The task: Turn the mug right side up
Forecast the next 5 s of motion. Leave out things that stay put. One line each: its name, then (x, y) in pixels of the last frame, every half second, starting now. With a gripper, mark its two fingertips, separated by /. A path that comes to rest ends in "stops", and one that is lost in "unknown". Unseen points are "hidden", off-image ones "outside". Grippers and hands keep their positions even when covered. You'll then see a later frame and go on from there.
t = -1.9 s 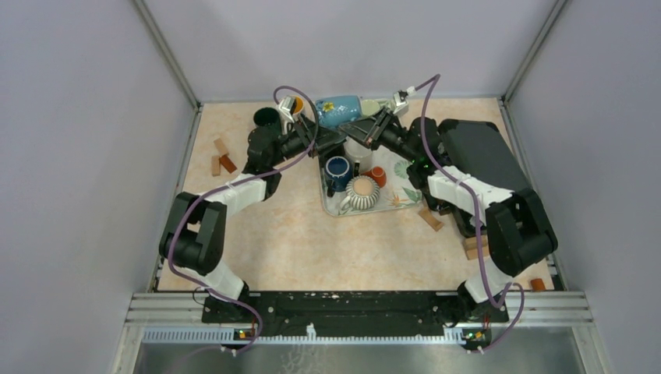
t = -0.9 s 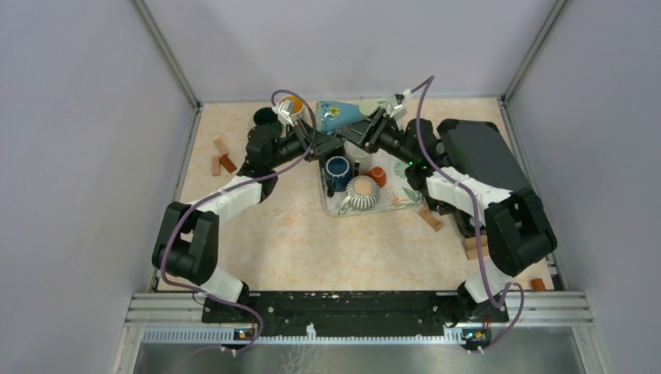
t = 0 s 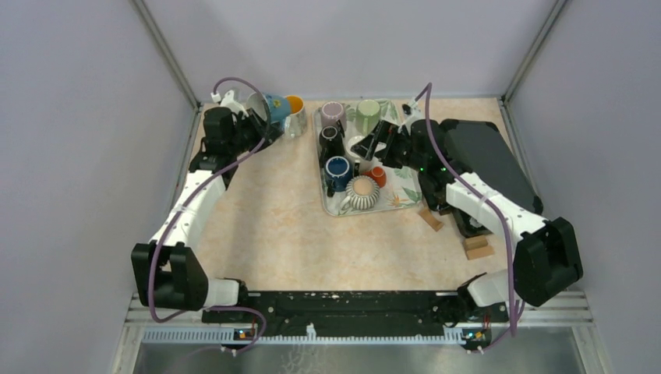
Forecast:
light blue patterned mug: (268, 110) (242, 113) (233, 120) (239, 126) stops
robot's left gripper: (278, 133)/(281, 131) (250, 135)/(253, 133) (240, 140)/(244, 139) (245, 146)/(249, 145) (247, 149)/(250, 147) (245, 147)/(251, 144) (240, 145)/(255, 140) (239, 144)/(259, 136) (236, 129)/(260, 120) (266, 126)/(293, 122) (302, 148)/(327, 150)
robot's right gripper: (352, 148)/(374, 153) (356, 153)/(379, 157) (357, 156)/(379, 159) (358, 156)/(381, 159) (358, 158)/(381, 160) (358, 158)/(380, 161) (359, 159)/(382, 162) (361, 161)/(385, 163) (365, 163)/(391, 165) (362, 146)/(389, 150) (364, 138)/(391, 143)

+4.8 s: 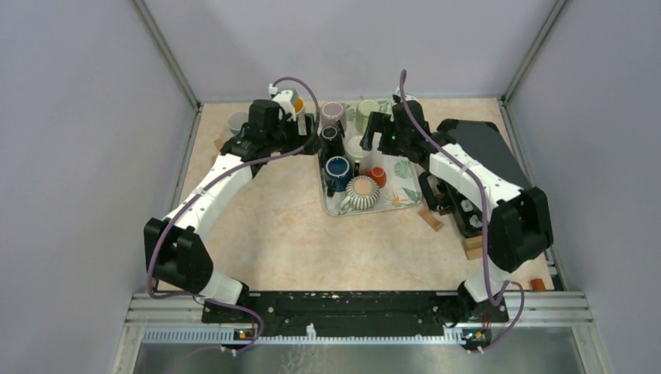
light green mug: (368, 116) (368, 116) (368, 116) (368, 116) (368, 116) (369, 116) (370, 116) (374, 116) (379, 120) (387, 129) (388, 130)
robot's left gripper: (295, 143)/(321, 143) (305, 144)/(329, 147) (306, 145)/(330, 148) (307, 144)/(330, 148) (307, 145)/(330, 149) stops
robot's right gripper: (362, 143)/(389, 147) (366, 129)/(392, 134) (366, 124)/(392, 128) (368, 119)/(393, 123) (365, 118)/(389, 120) (365, 119)/(381, 122) (367, 119)/(380, 120) (368, 124)/(375, 124) (377, 128)/(380, 128) (385, 144)/(391, 144) (385, 145)/(394, 145)

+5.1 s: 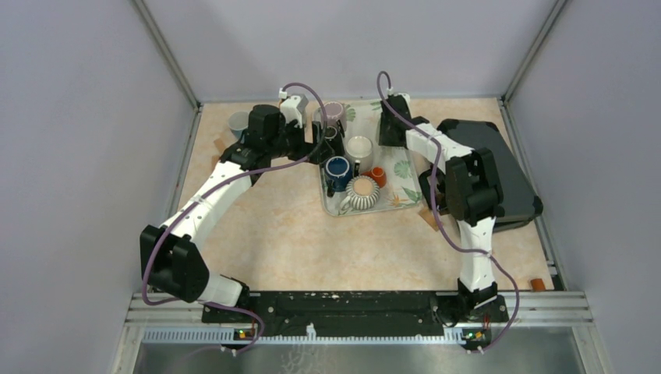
light green mug: (388, 130) (388, 129) (388, 129) (389, 123) (385, 111) (373, 105) (359, 100) (349, 99) (343, 101) stops
robot's left gripper: (311, 148)/(333, 152) (310, 147)/(333, 152) (310, 147)/(333, 151) (313, 146)/(334, 147) (322, 139)/(340, 137) (336, 137)/(349, 130) (344, 138)/(351, 127) (346, 137)/(348, 126) stops
robot's right gripper: (385, 142)/(394, 142) (386, 139)/(391, 139) (388, 142)/(391, 142) (390, 141)/(392, 141) (386, 123)/(389, 124) (371, 118)/(373, 119) (358, 115)/(359, 116) (347, 116)/(347, 117) (342, 119)/(342, 120) stops

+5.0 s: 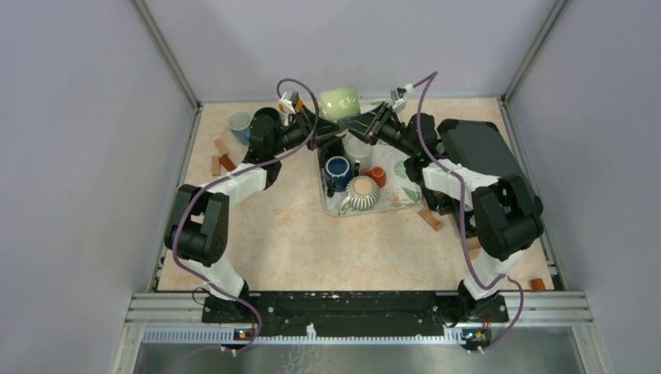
light green mug: (340, 104) (339, 104) (341, 105) (339, 105) (331, 97) (315, 95) (297, 103) (296, 120) (296, 138) (295, 156) (295, 155)
robot's left gripper: (345, 132)/(346, 127) (345, 133)/(346, 129) (345, 134)/(345, 131) (343, 132)/(344, 130) (334, 124)/(336, 122) (316, 120)/(319, 119) (299, 129)/(302, 129) (287, 147)/(290, 146) (288, 162)/(292, 161) (293, 178)/(297, 178) (292, 173)/(295, 172)
robot's right gripper: (339, 121)/(340, 122) (339, 122)/(339, 123) (339, 124)/(339, 125) (339, 123)/(341, 128) (340, 124)/(347, 132) (344, 126)/(357, 133) (355, 137)/(374, 142) (360, 144)/(382, 148) (363, 148)/(385, 151) (367, 148)/(391, 151) (369, 151)/(394, 153)

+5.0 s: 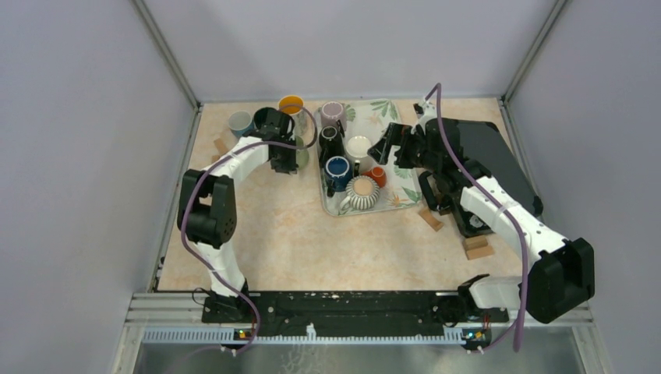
white ribbed mug: (358, 153) (358, 153) (358, 153) (358, 153) (358, 153) (358, 153) (362, 151) (368, 147) stops
robot's left gripper: (292, 172)/(295, 172) (293, 169)/(296, 169) (288, 162)/(299, 162) (281, 158)/(306, 158) (289, 139)/(315, 139) (297, 141)/(322, 141) (298, 142)/(322, 142) (298, 141)/(322, 142) stops
robot's right gripper: (369, 151)/(394, 153) (370, 154)/(395, 155) (369, 156)/(394, 157) (368, 161)/(394, 163) (352, 152)/(380, 152) (354, 161)/(382, 160) (358, 160)/(385, 159) (368, 155)/(396, 154) (369, 159)/(382, 157) (372, 157)/(376, 156) (372, 156)/(375, 156)

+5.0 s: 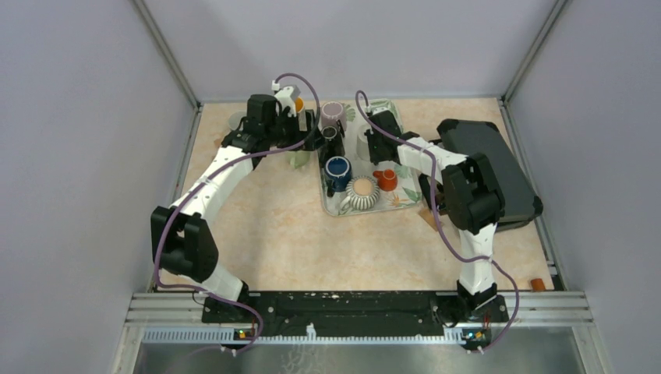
white ribbed mug: (369, 144) (369, 142) (370, 135) (371, 120) (366, 109) (356, 105) (348, 105) (344, 106) stops
robot's left gripper: (303, 141)/(326, 142) (309, 145)/(330, 144) (319, 147)/(337, 142) (325, 145)/(340, 138) (331, 142)/(343, 133) (336, 142)/(342, 134) (341, 139)/(344, 132) (345, 137)/(346, 134) stops
robot's right gripper: (372, 156)/(375, 156) (371, 155)/(374, 155) (371, 152)/(374, 152) (373, 136)/(375, 136) (362, 128)/(364, 129) (351, 122)/(352, 123) (342, 126)/(343, 127) (340, 125)/(340, 127) (337, 127)/(338, 128) stops

